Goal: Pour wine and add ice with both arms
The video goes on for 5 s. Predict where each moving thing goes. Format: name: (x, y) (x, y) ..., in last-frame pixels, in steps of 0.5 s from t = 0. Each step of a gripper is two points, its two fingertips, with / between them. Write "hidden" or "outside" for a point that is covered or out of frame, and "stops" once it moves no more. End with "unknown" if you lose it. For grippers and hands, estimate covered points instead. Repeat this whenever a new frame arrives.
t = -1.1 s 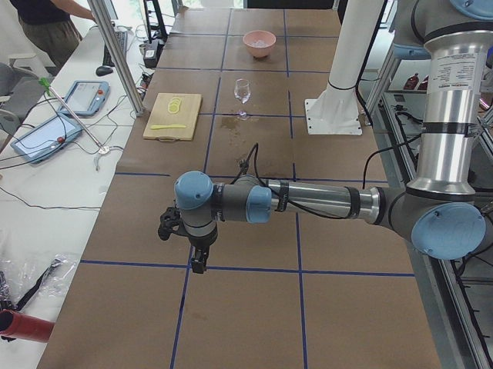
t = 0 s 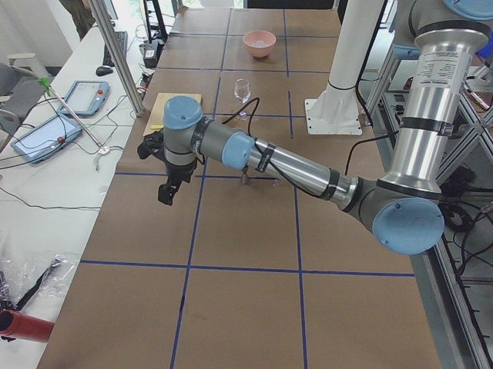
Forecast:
robot's left gripper: (170, 203)/(187, 182) (191, 163)/(203, 144) (230, 144)/(235, 125) (250, 148)/(251, 129) (267, 158)/(264, 141) (273, 163)/(269, 146) (268, 170)/(263, 153) (260, 174)/(256, 158) (255, 174)/(252, 158) (253, 179)/(250, 163) (249, 178)/(246, 163)

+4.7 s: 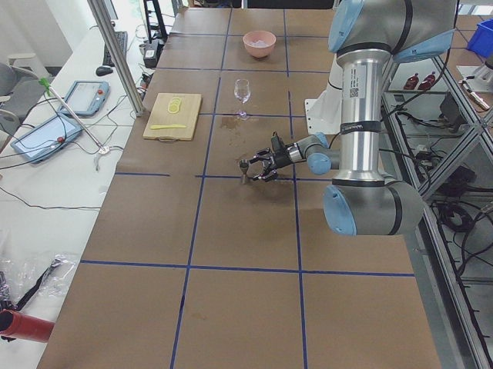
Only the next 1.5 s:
robot's left gripper: (252, 179)/(249, 163) (247, 178)/(244, 163) (244, 179)/(240, 165) (241, 177)/(239, 166)

